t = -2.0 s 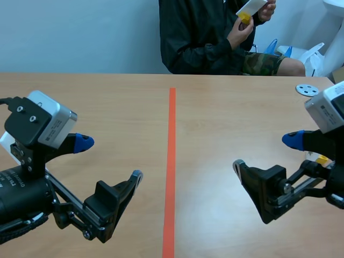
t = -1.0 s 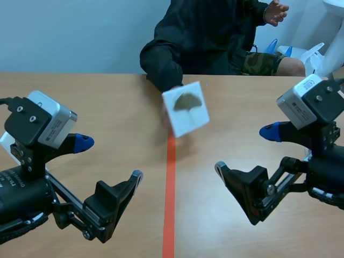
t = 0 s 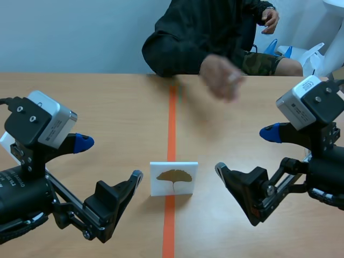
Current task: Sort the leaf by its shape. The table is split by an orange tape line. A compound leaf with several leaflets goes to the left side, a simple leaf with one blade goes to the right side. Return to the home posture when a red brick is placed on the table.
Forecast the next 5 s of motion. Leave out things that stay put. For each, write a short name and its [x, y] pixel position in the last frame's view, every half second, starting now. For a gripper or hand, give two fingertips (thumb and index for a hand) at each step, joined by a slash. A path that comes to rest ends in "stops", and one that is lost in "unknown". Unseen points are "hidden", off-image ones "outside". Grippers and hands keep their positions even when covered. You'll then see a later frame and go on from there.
white card with fan-shaped ginkgo leaf: [174, 178] [174, 178] [174, 178] [174, 178] [173, 178] [172, 177] [156, 165] [112, 152] [61, 161] [33, 190] [23, 201]
small white card with green lobed leaf: hidden hidden hidden hidden hidden hidden hidden [277, 38] [262, 36] [263, 37] [264, 37]
human hand on the left: [238, 77]/[234, 94] [258, 56]/[256, 68] [270, 44]/[269, 52] [271, 45]/[270, 52] [273, 47]/[272, 50] [276, 48]/[274, 46] [277, 50]/[275, 47] [276, 48]/[276, 48] [271, 46]/[273, 46] [265, 44]/[269, 43] [263, 44]/[268, 42]
human hand on the right: [264, 18]/[266, 25] [245, 22]/[245, 32] [235, 26]/[233, 37] [256, 37]/[256, 46] [284, 52]/[289, 57] outside outside [280, 29]/[282, 32] [267, 24]/[268, 29] stops
robot's left gripper: [95, 146]/[138, 172] [101, 168]/[138, 193] [131, 168]/[161, 192] [152, 170]/[180, 197] [166, 173]/[177, 182] [170, 177]/[170, 177] [171, 155]/[172, 155] [108, 152]/[109, 153] [55, 152]/[56, 152] [34, 191]/[34, 191] [21, 202]/[22, 202]

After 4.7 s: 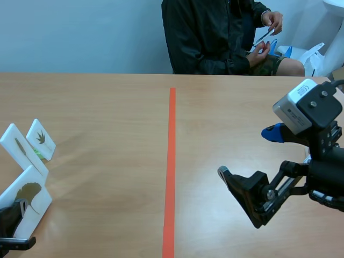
small white card with green lobed leaf: [264, 38] [264, 37] [265, 36] [265, 37] [266, 36] [264, 30] [244, 23] [201, 66] [167, 136] [169, 175] [170, 190]
human hand on the left: [263, 44]/[268, 42] [262, 44]/[267, 42] [261, 43]/[267, 42] [262, 44]/[268, 43] [263, 43]/[268, 43] [259, 39]/[266, 37] [240, 33]/[249, 29] [196, 67]/[197, 74] [164, 118]/[151, 134] [166, 137]/[154, 152] [196, 115]/[187, 126]
human hand on the right: [269, 25]/[270, 30] [270, 24]/[270, 29] [270, 23]/[270, 28] [270, 23]/[270, 28] [271, 23]/[272, 27] [276, 20]/[283, 26] [278, 17]/[284, 25] [278, 21]/[281, 29] [280, 25]/[280, 32] [278, 22]/[279, 29] [272, 32]/[275, 37]
robot's left gripper: [23, 203]/[24, 203] [17, 203]/[27, 202] outside/[23, 190] [13, 143]/[53, 156] [75, 130]/[114, 145] [93, 138]/[135, 154] [87, 143]/[127, 164] [87, 145]/[127, 166] [87, 148]/[127, 169] [86, 149]/[125, 171] [85, 149]/[125, 171]

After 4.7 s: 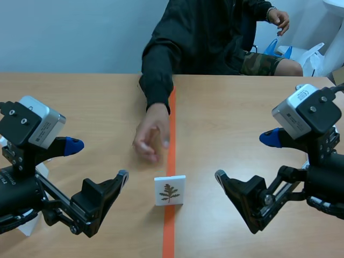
small white card with green lobed leaf: [170, 190] [170, 190] [170, 190] [170, 190] [170, 190] [184, 185] [221, 169] [258, 154] [281, 153] [302, 157] [323, 161]
red and green toy brick stack: hidden hidden hidden hidden [283, 27] [245, 30] [245, 32] stops
human hand on the left: [166, 145]/[155, 160] [216, 95]/[209, 104] [246, 65]/[241, 71] [244, 65]/[240, 69] [240, 52]/[243, 57] [236, 33]/[248, 39] [237, 33]/[247, 41] [237, 33]/[246, 43] [237, 34]/[247, 43] [237, 36]/[247, 42] [237, 37]/[248, 41]
human hand on the right: [278, 21]/[279, 28] [268, 39]/[272, 43] [262, 49]/[267, 53] outside [278, 20]/[282, 23] [245, 19]/[250, 21] [245, 21]/[250, 25] [246, 23]/[250, 28] [245, 23]/[250, 29] [244, 21]/[249, 28] [243, 20]/[249, 28]
robot's left gripper: [85, 149]/[125, 172] [87, 149]/[126, 172] [87, 168]/[125, 192] [87, 168]/[125, 191] [71, 162]/[110, 184] [70, 161]/[109, 183] [70, 161]/[109, 183] [70, 161]/[109, 183] [70, 160]/[110, 181] stops
robot's right gripper: [220, 172]/[262, 140] [223, 177]/[262, 146] [197, 184]/[228, 154] [168, 206]/[194, 167] [154, 210]/[173, 179] [161, 200]/[167, 189] [172, 190]/[173, 188] [239, 156]/[241, 154] [323, 145]/[325, 145] [322, 154]/[324, 155] [327, 158]/[331, 159]

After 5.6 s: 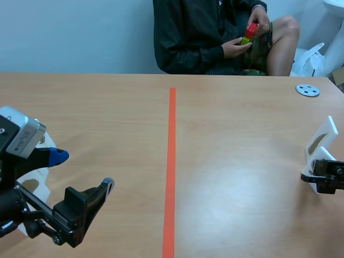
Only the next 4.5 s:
red and green toy brick stack: [249, 34] [246, 35] [249, 34] [250, 34] [249, 36] [236, 52] [193, 121] [171, 167] stops
human hand on the left: [242, 38]/[252, 44] [241, 37]/[247, 44] [242, 34]/[248, 43] [242, 33]/[251, 41] [241, 34]/[255, 42] [230, 48]/[241, 58] [181, 111]/[179, 131] [157, 153]/[146, 178] [247, 27]/[249, 33] [247, 61]/[247, 66]
human hand on the right: [248, 26]/[257, 31] [246, 26]/[257, 37] [246, 26]/[261, 35] [246, 27]/[264, 34] [243, 30]/[259, 35] [244, 30]/[258, 32] [258, 24]/[276, 23] [267, 21]/[288, 18] [250, 27]/[262, 38] [233, 30]/[238, 42]
robot's right gripper: [317, 162]/[331, 164] [299, 146]/[342, 149] [304, 135]/outside [276, 141]/[324, 131] [213, 167]/[255, 149] [211, 181]/[247, 150] [204, 162]/[246, 137] [204, 165]/[245, 138] stops

